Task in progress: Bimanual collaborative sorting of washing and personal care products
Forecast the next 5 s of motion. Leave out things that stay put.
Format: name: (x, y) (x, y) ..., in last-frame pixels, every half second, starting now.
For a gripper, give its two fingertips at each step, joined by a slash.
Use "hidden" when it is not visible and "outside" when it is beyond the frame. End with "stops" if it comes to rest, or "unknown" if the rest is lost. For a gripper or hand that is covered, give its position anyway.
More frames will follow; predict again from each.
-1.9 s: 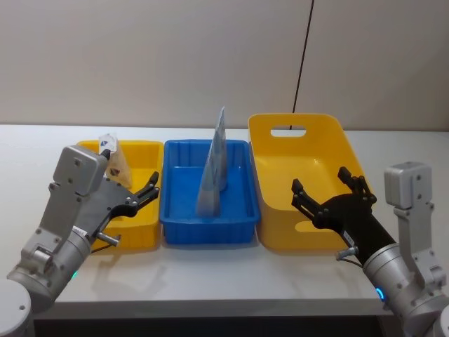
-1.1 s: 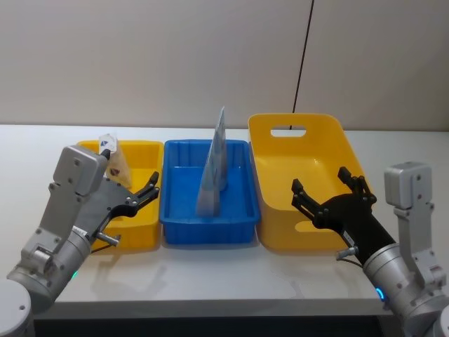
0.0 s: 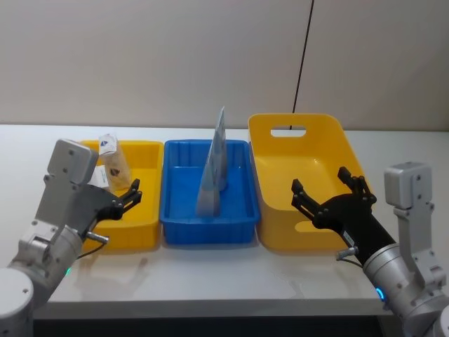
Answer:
robot's left gripper: (88, 165)/(134, 182) (92, 161)/(137, 176) (96, 169)/(139, 183) (99, 175)/(142, 188) (90, 173)/(134, 185) (82, 178)/(126, 187) (85, 185)/(128, 189) (80, 185)/(123, 187) (85, 186)/(128, 188) (84, 184)/(126, 184) (86, 183)/(128, 183)

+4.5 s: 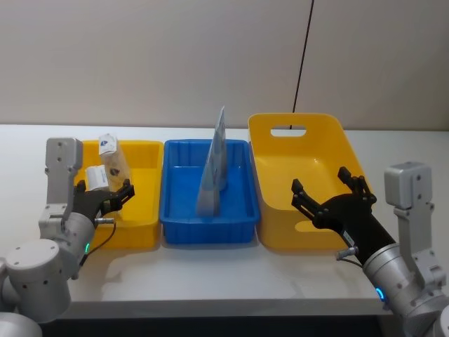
white tissue pack: (104, 194) (104, 193) (105, 193) (103, 190) (98, 177) (98, 148) (106, 127) (121, 124) (136, 132) (153, 143) (170, 154)
robot's left gripper: (84, 184)/(126, 184) (87, 184)/(128, 183) (92, 186)/(121, 186) (94, 186)/(111, 186) (89, 174)/(106, 176) (84, 140)/(103, 146) (96, 116)/(114, 126) (112, 109)/(128, 123) (127, 117)/(140, 134) (157, 129)/(168, 148) (182, 137)/(191, 157)

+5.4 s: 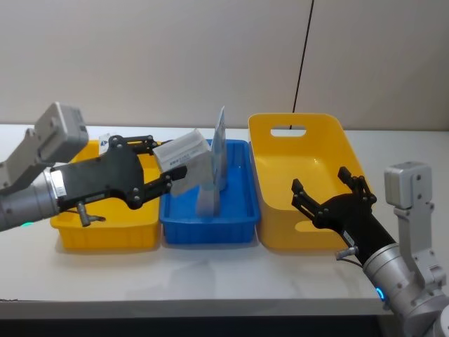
white tissue pack: (183, 162) (159, 179) (147, 191) (143, 199) (141, 206) stops
robot's left gripper: (175, 147)/(183, 168) (149, 164)/(156, 186) (137, 180)/(143, 201) (135, 186)/(139, 207) (136, 188)/(139, 210) stops
robot's right gripper: (296, 181)/(341, 168) (296, 181)/(341, 168) (296, 181)/(342, 168) (296, 181)/(342, 168) (296, 181)/(341, 168) (296, 181)/(341, 168) (293, 173)/(338, 157) (278, 159)/(319, 136) (261, 161)/(294, 130) (244, 180)/(270, 142) (225, 200)/(243, 156)

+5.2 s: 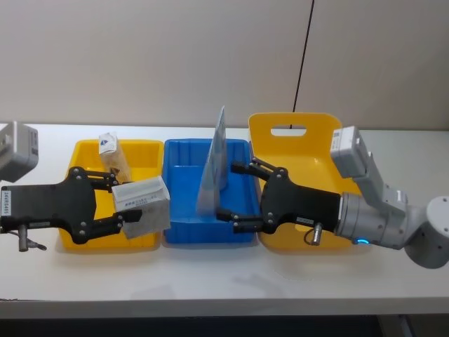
white tissue pack: (142, 207) (142, 207) (142, 207) (142, 207) (142, 207) (142, 208) (143, 207) (145, 206) (153, 202) (185, 192) (222, 180)
robot's left gripper: (137, 189)/(140, 212) (137, 189)/(140, 212) (137, 189)/(140, 212) (137, 189)/(140, 212) (137, 189)/(140, 212) (137, 189)/(140, 212) (136, 189)/(140, 212) (136, 179)/(142, 223) (134, 174)/(142, 228) stops
robot's right gripper: (216, 210)/(231, 164) (198, 225)/(206, 176) (182, 224)/(188, 174) (164, 231)/(167, 181) (148, 234)/(150, 184) (136, 230)/(137, 193) (133, 221)/(134, 202) (131, 221)/(132, 202) (142, 215)/(143, 196) (173, 205)/(175, 187) (210, 189)/(215, 171)

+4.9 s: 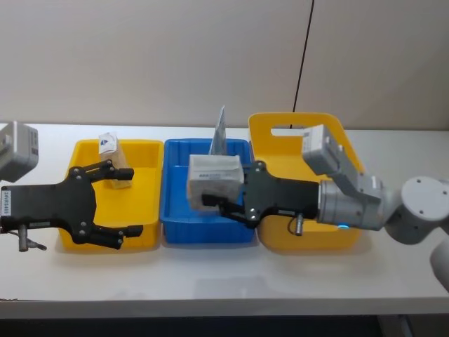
white tissue pack: (215, 183) (249, 166) (267, 152) (286, 139) (304, 125) (303, 116) (301, 107) (305, 110) (311, 121) (303, 157) (291, 185)
robot's right gripper: (203, 194)/(207, 176) (238, 173)/(245, 157) (270, 155)/(280, 141) (294, 140)/(306, 129) (294, 132)/(306, 122) (288, 117)/(300, 108) (292, 109)/(304, 101) (296, 107)/(308, 99) (302, 105)/(314, 98) (299, 107)/(328, 91) (299, 106)/(337, 87)

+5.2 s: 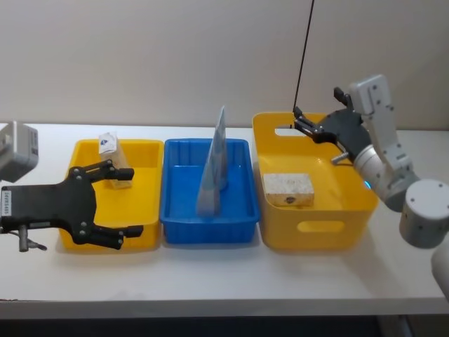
robot's right gripper: (297, 108)/(336, 89) (289, 124)/(331, 105) (280, 147)/(323, 128) (258, 163)/(301, 143) (231, 180)/(272, 158) (219, 188)/(259, 164) (212, 186)/(252, 162) (206, 182)/(246, 160) (200, 177)/(239, 156) (194, 173)/(234, 153) (192, 172)/(232, 153)

